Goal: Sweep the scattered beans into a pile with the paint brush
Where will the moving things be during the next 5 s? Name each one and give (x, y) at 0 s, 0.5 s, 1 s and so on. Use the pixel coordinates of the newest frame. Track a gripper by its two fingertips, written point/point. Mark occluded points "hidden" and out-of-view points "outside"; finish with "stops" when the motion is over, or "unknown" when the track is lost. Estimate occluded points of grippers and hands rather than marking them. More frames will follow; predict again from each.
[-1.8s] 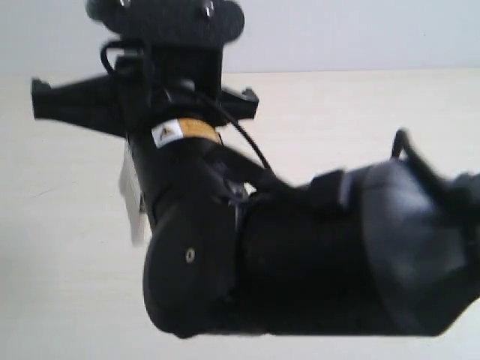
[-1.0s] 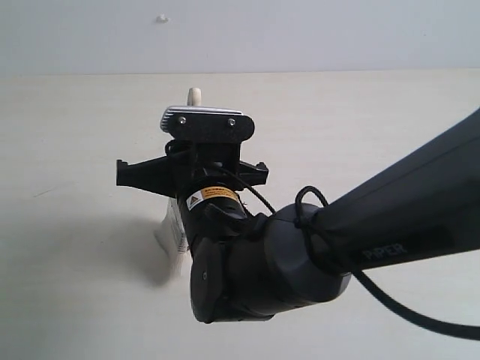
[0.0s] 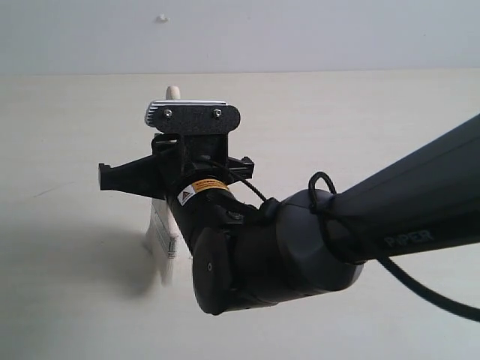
white wide paint brush: (165, 206) (175, 171) (184, 136) (193, 101) (193, 130) (190, 154) (187, 150) (265, 119) (311, 111) (277, 136) (244, 161)
robot's right gripper: (157, 140)/(166, 140) (191, 138)/(200, 138) (150, 102)/(160, 100) (138, 63)/(143, 55) (140, 106)/(140, 98) (149, 142)/(149, 135) (144, 141)/(144, 135) (232, 39)/(237, 35) (276, 83)/(285, 80) (268, 119)/(276, 116) (233, 126)/(241, 124)

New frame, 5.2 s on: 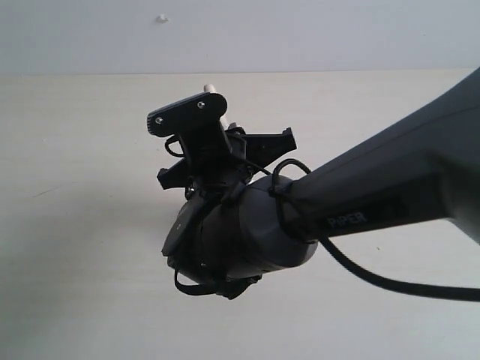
white wide paint brush: (233, 169) (211, 165) (227, 139) (216, 191) (205, 195) (194, 181) (220, 156) (253, 146) (222, 126) (210, 112) (241, 121)
brown beans and white grains: hidden hidden (218, 229) hidden hidden hidden hidden (201, 232) stops
robot's right gripper: (225, 132)/(232, 130) (201, 130)/(209, 127) (218, 98)/(226, 95) (201, 148)/(208, 144) (214, 165)/(221, 162) (182, 143)/(190, 142) (179, 95)/(186, 90) (252, 85)/(258, 82) (166, 97)/(169, 91) (146, 97)/(148, 90) (195, 92)/(199, 86)

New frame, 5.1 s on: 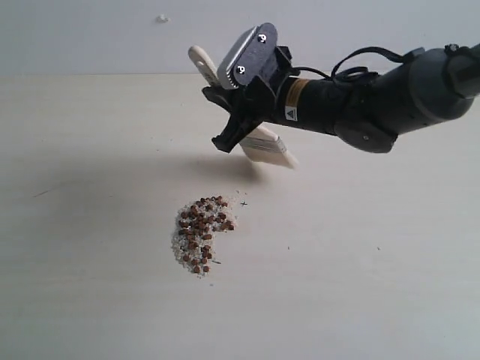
white wide paint brush: (249, 124) (250, 157) (212, 176) (215, 148) (221, 130) (221, 127) (222, 125) (245, 117) (311, 108) (424, 125) (394, 164)
brown beans and white grains: (201, 232) (201, 232) (197, 236) (196, 236) (196, 236) (195, 238) stops
robot's right gripper: (209, 92)/(213, 86) (209, 120)/(213, 115) (164, 140)/(169, 136) (187, 103)/(193, 100) (175, 91)/(180, 86) (119, 169)/(121, 161) (135, 136)/(139, 130) (209, 68)/(216, 65) (247, 71)/(253, 66) (444, 64)/(453, 58) (346, 102)/(356, 100)

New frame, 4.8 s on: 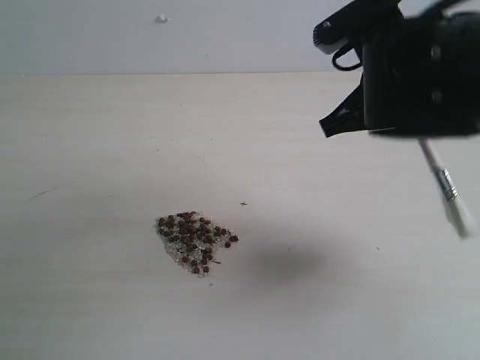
white wide paint brush: (431, 154) (337, 180) (267, 197) (234, 206) (214, 208) (201, 197) (218, 195) (255, 201) (291, 207) (287, 234) (294, 269)
robot's right gripper: (393, 93)/(402, 88) (302, 121)/(312, 118) (249, 142)/(258, 138) (218, 155)/(226, 151) (194, 154)/(202, 152) (181, 142)/(189, 139) (182, 123)/(191, 120) (258, 98)/(267, 95) (262, 136)/(269, 137) (246, 174)/(251, 177) (260, 216)/(265, 218)

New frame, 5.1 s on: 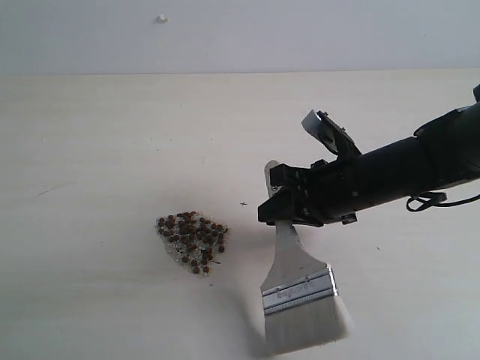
white wide paint brush: (297, 276) (291, 272) (288, 277) (287, 281) stops
robot's right gripper: (259, 216)/(264, 219) (261, 204)/(266, 207) (259, 223)/(264, 226) (258, 221)/(267, 226) (270, 211)/(288, 218) (314, 133)/(314, 133) outside outside outside outside outside

